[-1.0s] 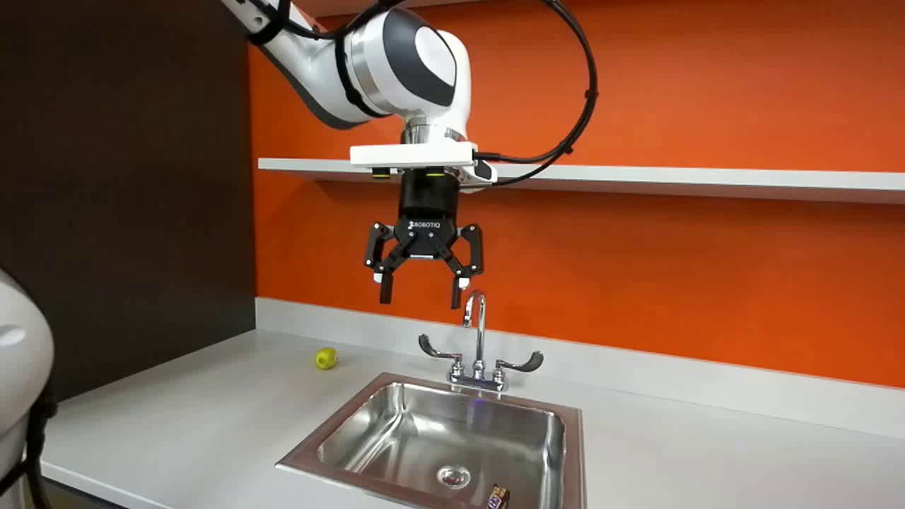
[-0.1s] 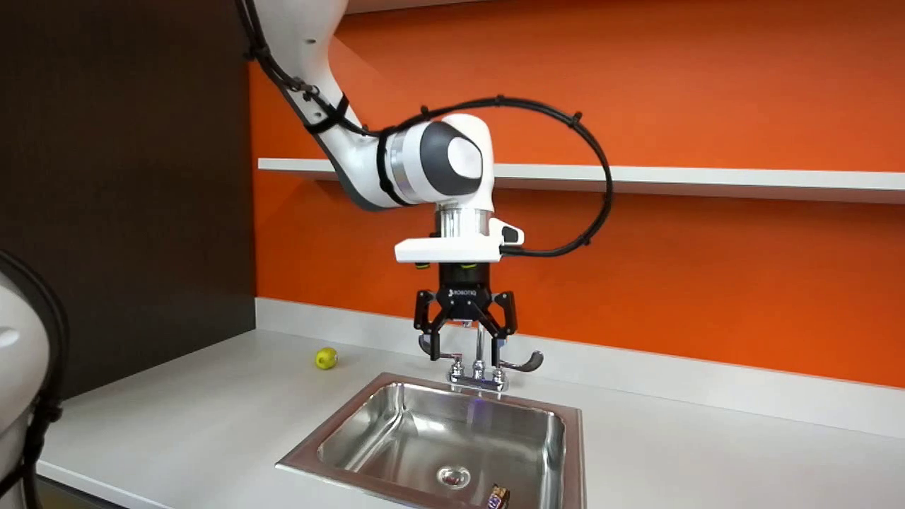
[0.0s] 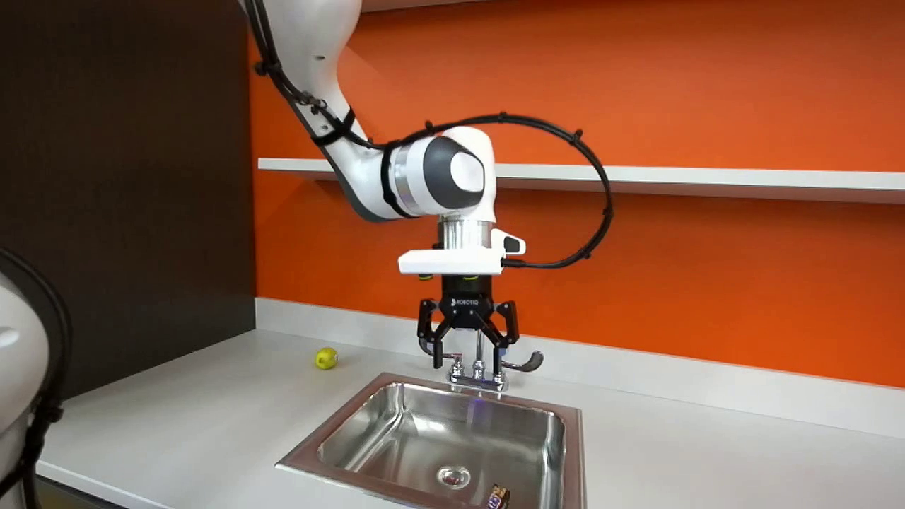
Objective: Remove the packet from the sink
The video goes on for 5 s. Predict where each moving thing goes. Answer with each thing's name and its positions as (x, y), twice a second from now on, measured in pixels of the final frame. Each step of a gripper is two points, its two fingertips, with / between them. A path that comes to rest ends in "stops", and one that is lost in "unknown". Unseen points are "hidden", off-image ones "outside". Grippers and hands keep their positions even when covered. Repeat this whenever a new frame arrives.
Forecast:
gripper: (497, 371)/(441, 367) (504, 415)/(453, 408) (509, 448)/(460, 438) (508, 478)/(459, 466) (512, 490)/(464, 478) (512, 491)/(464, 479) (512, 507)/(464, 494) outside/(469, 501) outside/(471, 507) outside outside

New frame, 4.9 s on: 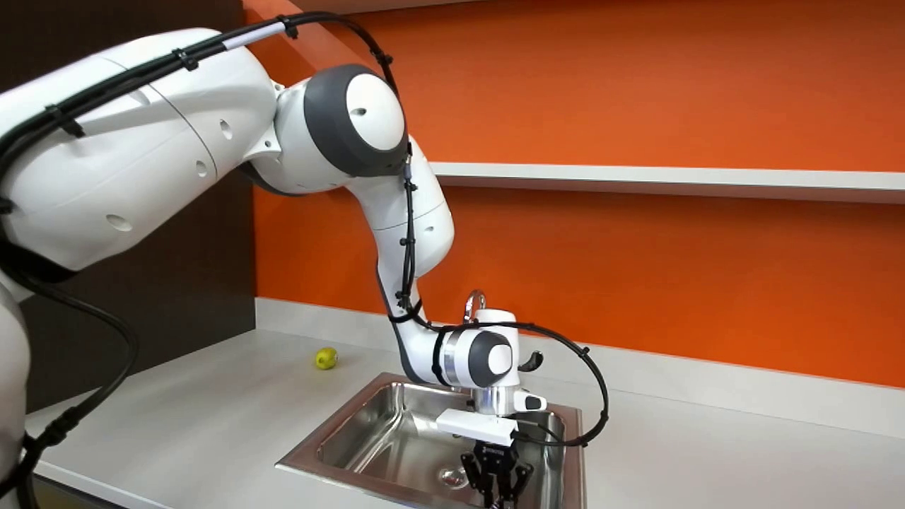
brown candy bar packet: (495, 502) (488, 497) (463, 477) (433, 452) (401, 428) (357, 407) (330, 411) (305, 414) stops
gripper: outside outside (481, 474)/(473, 473) (451, 454)/(442, 454) (415, 426)/(406, 428) (365, 405)/(356, 407) (321, 403)/(313, 406) (311, 412)/(303, 416) (323, 406)/(294, 416) (340, 393)/(295, 408) (357, 386)/(310, 392)

